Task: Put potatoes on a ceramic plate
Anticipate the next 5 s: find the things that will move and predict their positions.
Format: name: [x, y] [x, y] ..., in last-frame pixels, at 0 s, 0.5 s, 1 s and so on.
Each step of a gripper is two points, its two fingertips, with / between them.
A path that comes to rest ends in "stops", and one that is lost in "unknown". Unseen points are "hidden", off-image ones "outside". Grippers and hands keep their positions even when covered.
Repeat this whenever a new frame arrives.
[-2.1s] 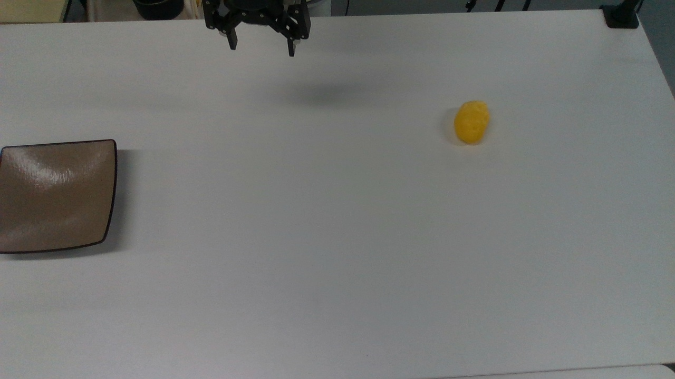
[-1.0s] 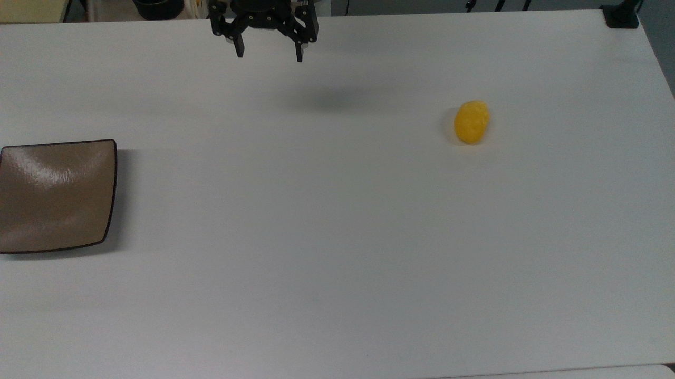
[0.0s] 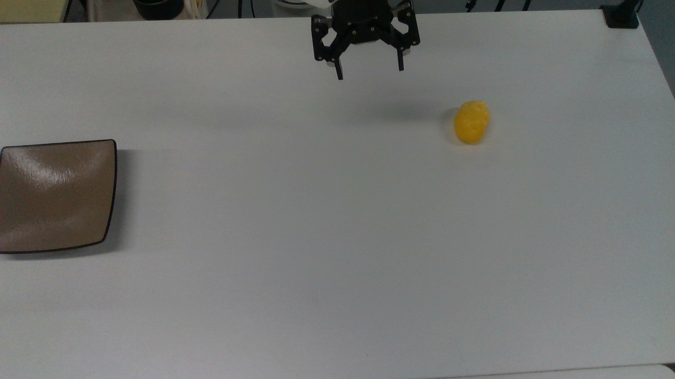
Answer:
yellow potato: [471, 122] [471, 122] [471, 122] [471, 122] [471, 122] [471, 124] [464, 125] [407, 134] [324, 142] [235, 145] [174, 153]
gripper: [343, 75]/[398, 68] [399, 93]/[448, 80] [444, 98]/[491, 85] [448, 114]/[492, 103] [451, 127]/[492, 118] [455, 129]/[488, 122] [448, 129]/[482, 121] [388, 138]/[425, 132] [306, 145]/[345, 142] [217, 144]/[258, 145] [155, 152]/[196, 157]

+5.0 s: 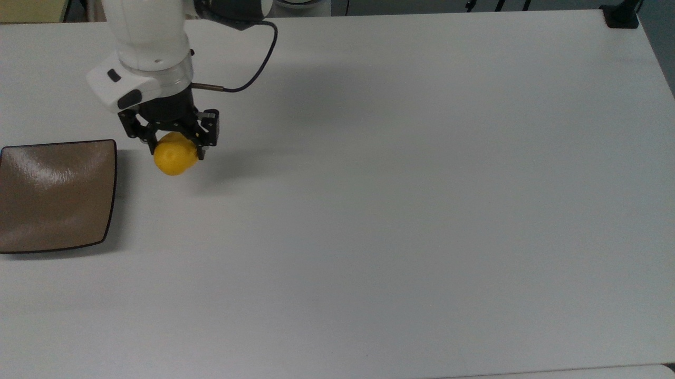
yellow potato: [176, 153] [116, 157] [75, 160] [47, 179] [23, 208] [48, 196] [65, 198] [69, 202] stops
gripper: [159, 152]/[200, 156] [99, 153]/[140, 162] [47, 151]/[87, 164] [41, 157]/[89, 173] [47, 157]/[97, 173] [102, 146]/[149, 156] [186, 114]/[235, 114] [262, 96]/[311, 94] [277, 61]/[327, 61] [237, 43]/[289, 47] [234, 42]/[286, 47]

